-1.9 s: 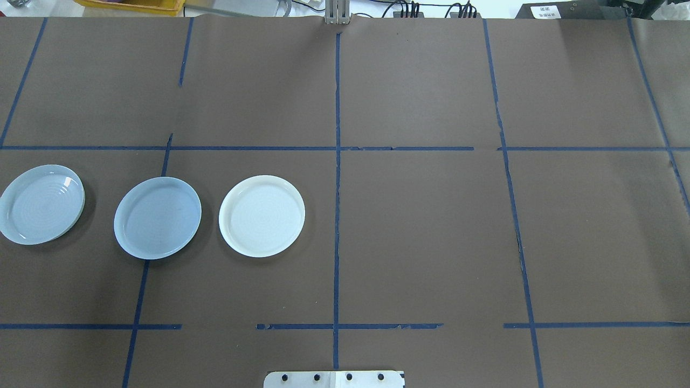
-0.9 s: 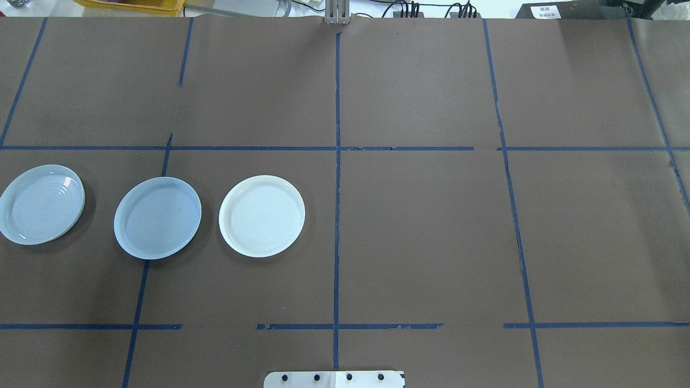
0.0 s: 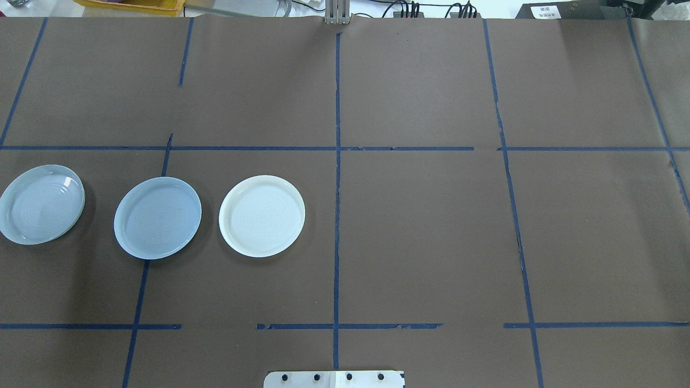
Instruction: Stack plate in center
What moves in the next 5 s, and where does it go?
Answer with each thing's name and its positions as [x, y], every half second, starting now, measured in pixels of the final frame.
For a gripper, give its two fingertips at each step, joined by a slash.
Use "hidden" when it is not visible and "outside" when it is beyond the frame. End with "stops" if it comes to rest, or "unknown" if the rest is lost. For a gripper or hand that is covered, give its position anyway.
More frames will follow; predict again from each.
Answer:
light blue plate: [41, 205] [41, 205] [41, 205] [45, 206] [47, 204] [45, 183] [80, 171] [119, 185] [136, 200] [156, 217] [156, 217]
robot gripper: outside [15, 202]/[0, 209] [15, 208]/[1, 215] [15, 210]/[5, 214] [14, 206]/[7, 208] [8, 185]/[4, 187] [43, 177]/[38, 178] [81, 191]/[76, 192] [99, 203]/[89, 205] [133, 207]/[105, 215] [197, 211]/[161, 225]

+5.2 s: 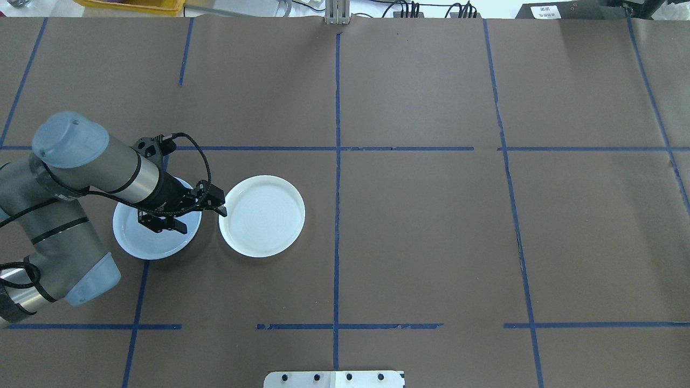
white plate: [262, 216] [262, 216] [265, 218] [270, 224] [272, 229] [230, 224] [171, 214] [147, 218] [156, 217] stops
robot gripper: [226, 212]/[187, 230] [241, 223]/[203, 240] [240, 233]/[219, 243] [233, 240]/[229, 242] [233, 244]/[229, 245] [189, 234]/[184, 235] [127, 217]/[121, 219] [104, 219]/[98, 221] [92, 205]/[67, 210] [37, 177]/[6, 183] outside

